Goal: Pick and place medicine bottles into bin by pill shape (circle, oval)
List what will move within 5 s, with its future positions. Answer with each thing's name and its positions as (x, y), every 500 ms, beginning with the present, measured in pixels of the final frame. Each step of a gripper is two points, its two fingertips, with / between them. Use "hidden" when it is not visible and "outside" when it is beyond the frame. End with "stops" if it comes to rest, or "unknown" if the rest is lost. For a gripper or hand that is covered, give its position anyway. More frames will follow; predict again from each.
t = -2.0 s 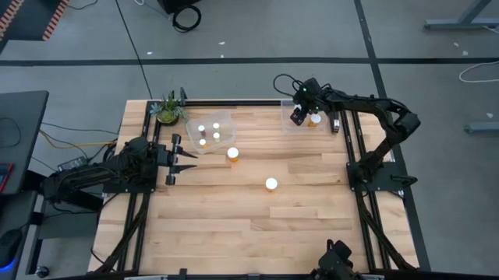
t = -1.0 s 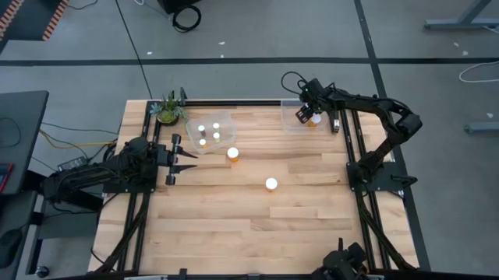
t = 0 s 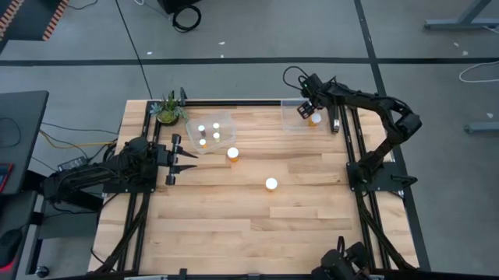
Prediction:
orange pill bottle with white cap: (233, 155) (233, 155) hidden hidden hidden (233, 154) (235, 152) hidden hidden (274, 100) (282, 100)
robot's right gripper: (308, 107)/(318, 100) (280, 116)/(287, 105) (255, 155)/(257, 142) (232, 155)/(233, 142) (227, 161)/(226, 148) (229, 162)/(229, 146) (231, 159)/(232, 144) (235, 153)/(235, 142) (246, 127)/(249, 116) (269, 105)/(275, 96) (282, 99)/(289, 91)

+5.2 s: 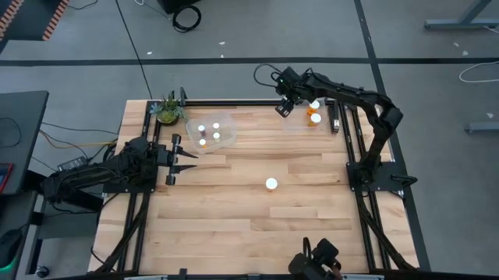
orange pill bottle with white cap: (285, 101) (292, 110) (293, 110) (293, 110) (293, 110) (293, 110) (293, 110) (293, 110) hidden (293, 110) (293, 110)
robot's right gripper: (285, 104)/(292, 96) (290, 111)/(297, 105) (290, 111)/(297, 104) (290, 112)/(297, 104) (290, 112)/(297, 104) (289, 113)/(298, 104) (286, 108)/(296, 99) (278, 104)/(287, 92) (263, 129)/(270, 115) (258, 160)/(259, 145) (266, 184)/(263, 168)

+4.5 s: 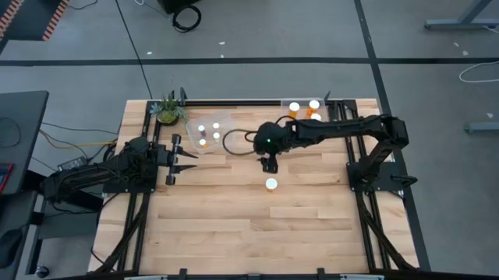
orange pill bottle with white cap: (271, 185) (271, 185) (271, 185) (271, 185) (272, 183) (272, 180) (272, 177) (280, 153) (288, 129) (293, 119) (297, 111)
robot's right gripper: (258, 160)/(259, 145) (266, 184)/(263, 168) (272, 190)/(268, 175) (272, 191)/(269, 176) (273, 191)/(270, 177) (272, 189)/(270, 178) (271, 181)/(271, 170) (275, 161)/(275, 150) (286, 133)/(288, 122) (295, 113)/(300, 105) (295, 116)/(300, 108)

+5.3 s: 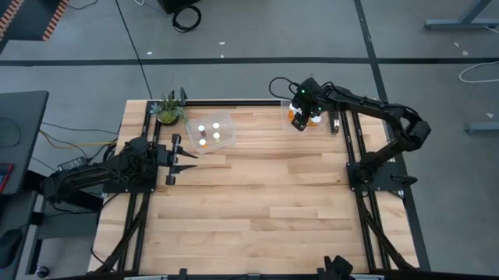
robot's right gripper: (295, 119)/(301, 111) (298, 122)/(304, 115) (298, 124)/(304, 116) (298, 120)/(304, 111) (300, 110)/(307, 101) (303, 115)/(310, 105) (308, 141)/(309, 129) (302, 158)/(302, 145) (304, 161)/(304, 148) stops

